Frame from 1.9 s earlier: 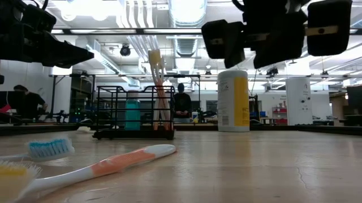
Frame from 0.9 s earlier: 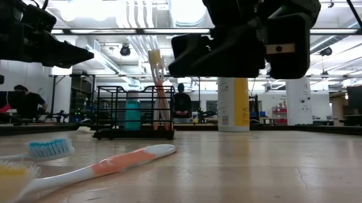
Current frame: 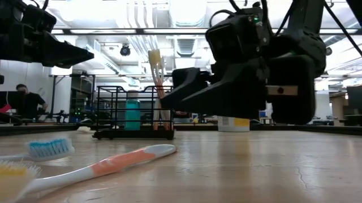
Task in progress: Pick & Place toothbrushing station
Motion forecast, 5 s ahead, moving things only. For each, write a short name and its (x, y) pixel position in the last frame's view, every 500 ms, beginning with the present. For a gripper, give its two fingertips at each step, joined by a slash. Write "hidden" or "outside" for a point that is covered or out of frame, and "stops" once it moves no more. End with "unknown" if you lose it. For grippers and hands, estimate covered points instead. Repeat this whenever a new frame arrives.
orange and white toothbrush: (90, 171) (90, 171) (90, 171) (89, 169) (88, 147) (112, 85) (178, 70) (233, 103) (260, 130) (267, 137) (268, 138)
robot's right gripper: (184, 105)/(164, 103) (179, 134)/(158, 128) (178, 145)/(161, 140) (179, 154)/(170, 152) (175, 152)/(172, 151) (179, 111)/(178, 111) (220, 76)/(218, 77) (266, 110)/(265, 111) (294, 134)/(293, 135) (300, 140)/(297, 141) (289, 122)/(284, 125)

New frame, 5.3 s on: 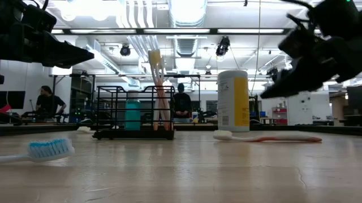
orange and white toothbrush: (268, 138) (268, 138) (268, 138) (268, 138) (268, 138) (268, 138) (266, 135) (243, 96) (216, 47) (193, 32) (173, 39)
robot's right gripper: (267, 96)/(261, 99) (241, 93)/(234, 95) (224, 129)/(220, 128) (215, 130)/(213, 129) (217, 141)/(214, 139) (216, 144)/(214, 142) (217, 145)/(217, 144) (207, 110)/(207, 110) (184, 8)/(185, 8) outside outside

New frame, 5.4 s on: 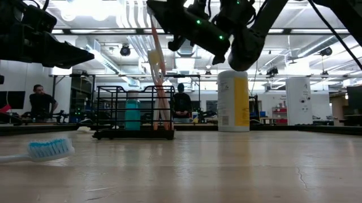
orange and white toothbrush: (158, 45) (162, 60) (165, 68) (165, 68) (164, 70) (167, 74) (169, 78) (171, 82) (171, 80) (170, 78) (168, 83)
robot's right gripper: (148, 2)/(148, 3) (152, 21)/(152, 21) (153, 27)/(153, 27) (153, 25)/(153, 26) (149, 29)/(149, 30) (158, 30)/(158, 30) (165, 34)/(165, 34) (171, 39)/(171, 39) (172, 44)/(172, 44) (169, 33)/(169, 33) (165, 39)/(165, 40)

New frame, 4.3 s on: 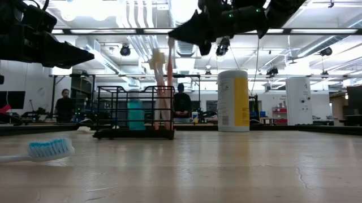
orange and white toothbrush: (170, 80) (169, 81) (168, 86) stops
robot's right gripper: (169, 36)/(169, 36) (167, 34)/(167, 34) (165, 42)/(165, 42) (166, 48)/(166, 48) (165, 44)/(167, 50) (179, 5)/(180, 11) (232, 5)/(232, 11) (268, 22)/(266, 28) (278, 42)/(276, 48) (284, 46)/(282, 51) (283, 50)/(281, 55)

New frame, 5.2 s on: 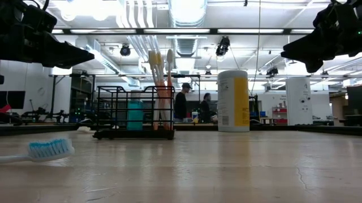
robot's left gripper: (92, 62)/(86, 60) (92, 62)/(86, 60) (92, 51)/(85, 51) (92, 32)/(85, 26) (106, 36)/(108, 32) (116, 72)/(125, 67) (114, 91)/(123, 87) (109, 114)/(119, 111) (110, 125)/(119, 122) (111, 125)/(115, 124) (115, 123)/(115, 123)

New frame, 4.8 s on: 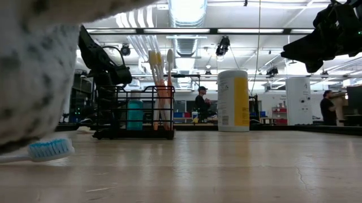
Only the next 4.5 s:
pink and white toothbrush: hidden hidden hidden hidden hidden hidden (124, 113) (135, 86) (143, 61) (138, 46)
robot's left gripper: (114, 124)/(114, 124) (121, 108)/(121, 108) (116, 116)/(122, 113) (112, 123)/(121, 120) (114, 125)/(118, 124) (116, 124)/(117, 124) (125, 106)/(125, 106) (135, 71)/(135, 71) (148, 44)/(149, 44) (140, 22)/(140, 21)

